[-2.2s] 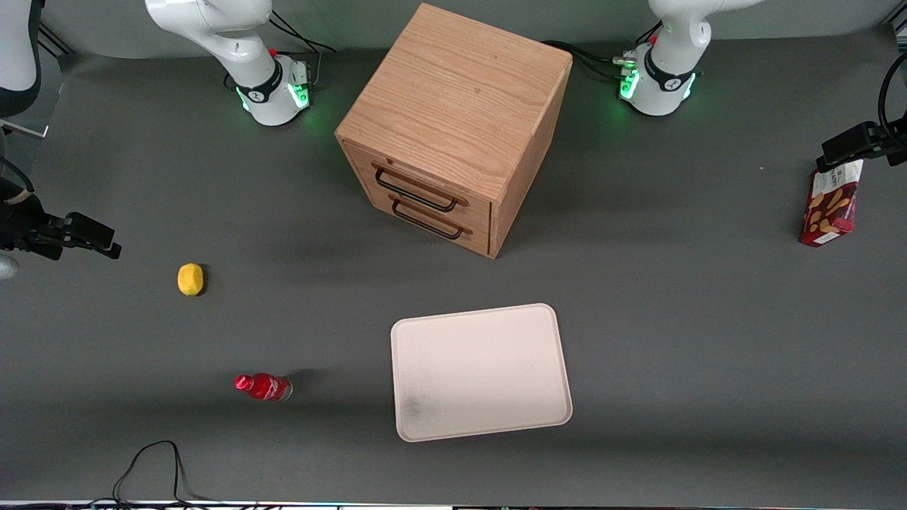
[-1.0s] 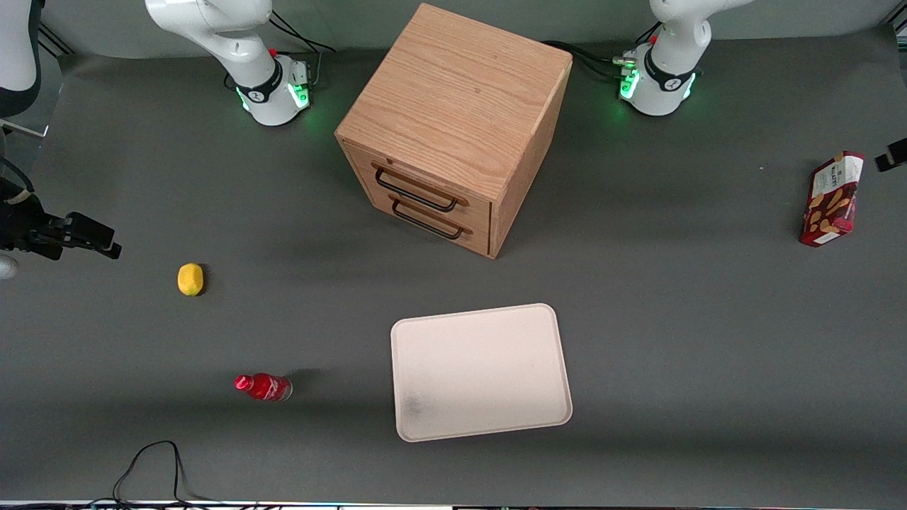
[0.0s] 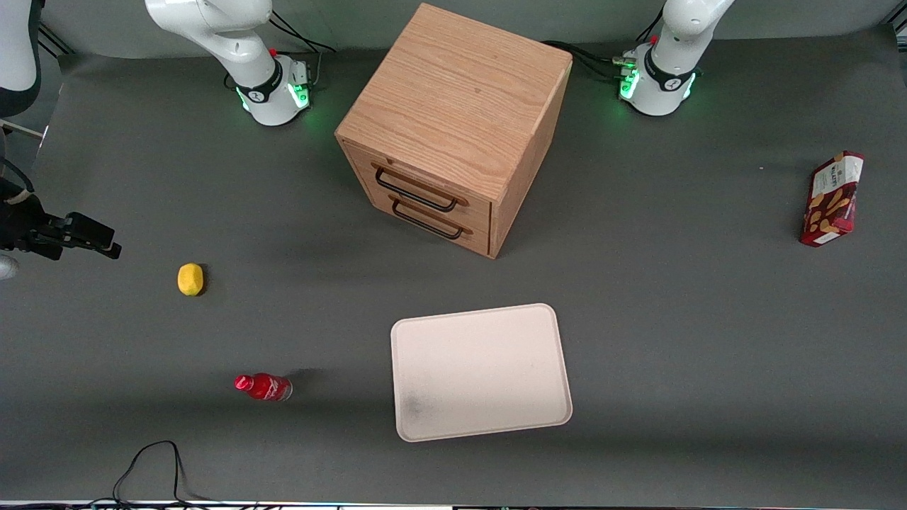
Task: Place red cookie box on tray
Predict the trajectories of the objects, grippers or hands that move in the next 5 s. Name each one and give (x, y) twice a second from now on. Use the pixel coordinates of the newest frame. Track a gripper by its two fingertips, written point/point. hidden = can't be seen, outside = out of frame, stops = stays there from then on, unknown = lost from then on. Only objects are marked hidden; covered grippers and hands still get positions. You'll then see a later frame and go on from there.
gripper: outside outside outside (873, 165)/outside (839, 186)/(881, 198) (819, 195)/(855, 205) (826, 200)/(838, 204) (838, 202)/(841, 203) (901, 171)/(904, 171) outside (893, 194)/(896, 194)

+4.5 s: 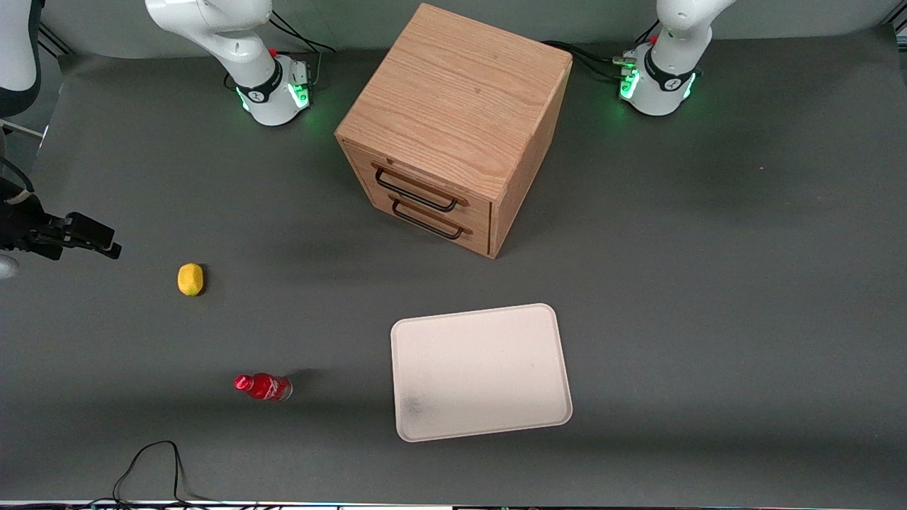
red cookie box: hidden hidden hidden (629, 336) (568, 352) (549, 354) (547, 360) stops
gripper: outside (903, 189)/(906, 189) (745, 271)/(748, 271) (621, 344)/(624, 344) (566, 355)/(568, 355) (551, 358)/(554, 357) (551, 364)/(553, 363) (544, 366)/(560, 363) (536, 368)/(575, 359) (576, 358)/(619, 348) (664, 312)/(713, 305)

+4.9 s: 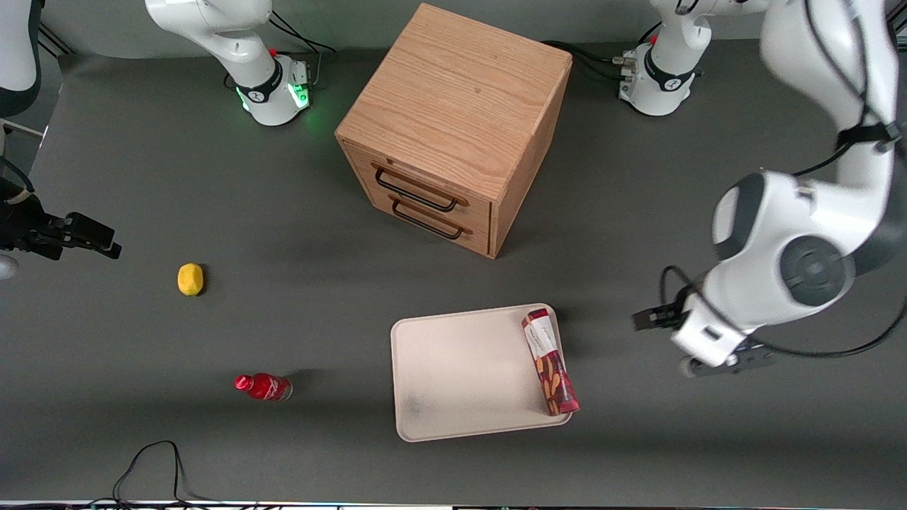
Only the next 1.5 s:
gripper: (644, 323)/(692, 315) (757, 253)/(811, 248) (837, 202)/(895, 189) (820, 186)/(880, 176)

